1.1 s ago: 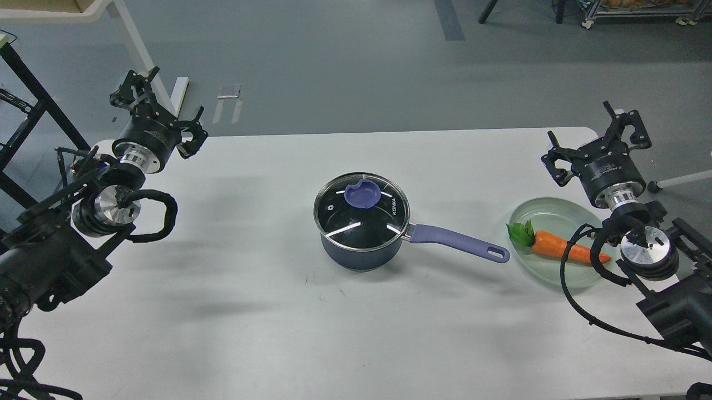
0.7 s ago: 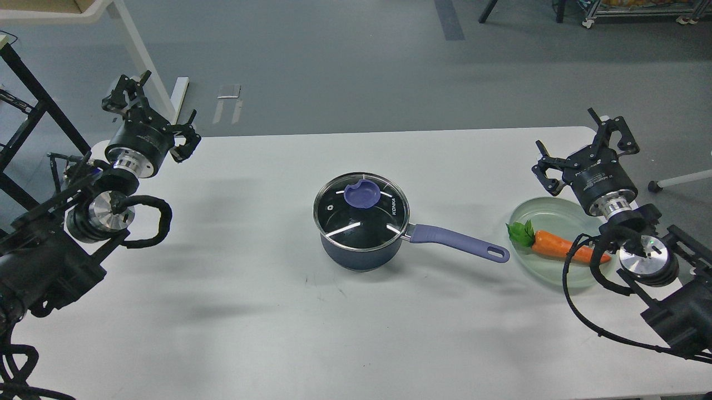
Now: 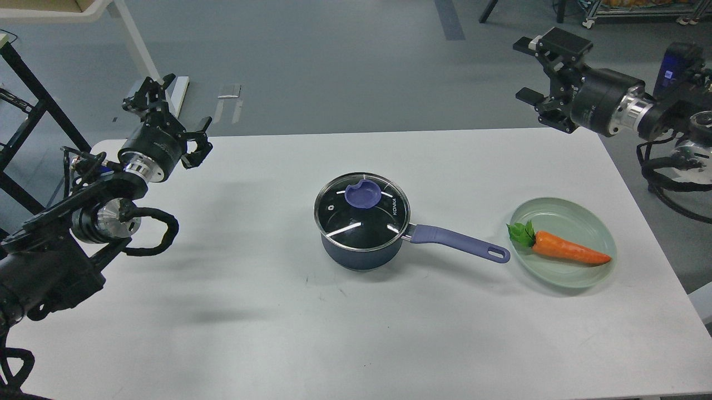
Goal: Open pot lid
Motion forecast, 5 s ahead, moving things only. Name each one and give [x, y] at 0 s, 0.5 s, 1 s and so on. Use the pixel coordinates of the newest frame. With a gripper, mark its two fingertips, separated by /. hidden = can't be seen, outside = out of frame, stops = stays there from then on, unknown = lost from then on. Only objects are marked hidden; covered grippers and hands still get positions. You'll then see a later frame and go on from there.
robot's left gripper: [172, 78]/[206, 117] [171, 71]/[206, 111] [179, 69]/[212, 110] [178, 69]/[211, 110] [178, 65]/[211, 106] [192, 38]/[220, 83] [351, 54]/[330, 78] [403, 191]/[376, 159] [380, 207]/[356, 173] [382, 208]/[361, 179] [379, 200]/[366, 182]
robot's right gripper: [523, 41]/[523, 88] [444, 171]/[477, 163] [440, 264]/[459, 230] [442, 256]/[460, 224] [451, 259]/[461, 239] [452, 253]/[457, 241] stops

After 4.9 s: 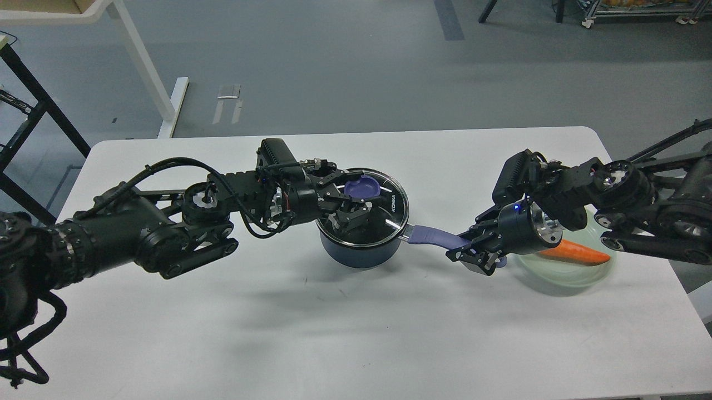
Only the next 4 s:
glass lid with purple knob: [363, 207] [330, 172] [193, 210] [178, 230] stops
robot's left gripper: [379, 200]/[366, 182] [346, 164]/[333, 147] [199, 205]/[183, 194] [186, 222]/[169, 213] [185, 217]/[162, 205] [176, 114]/[139, 115] [191, 36]/[188, 75] [206, 40]/[224, 83] [204, 61]/[237, 98]
robot's right gripper: [451, 256]/[457, 244] [451, 255]/[457, 243] [451, 252]/[457, 240] [451, 250]/[457, 238] [451, 247]/[457, 236] [446, 208]/[463, 187] [506, 28]/[524, 51] [574, 20]/[545, 68] [598, 61]/[547, 90]

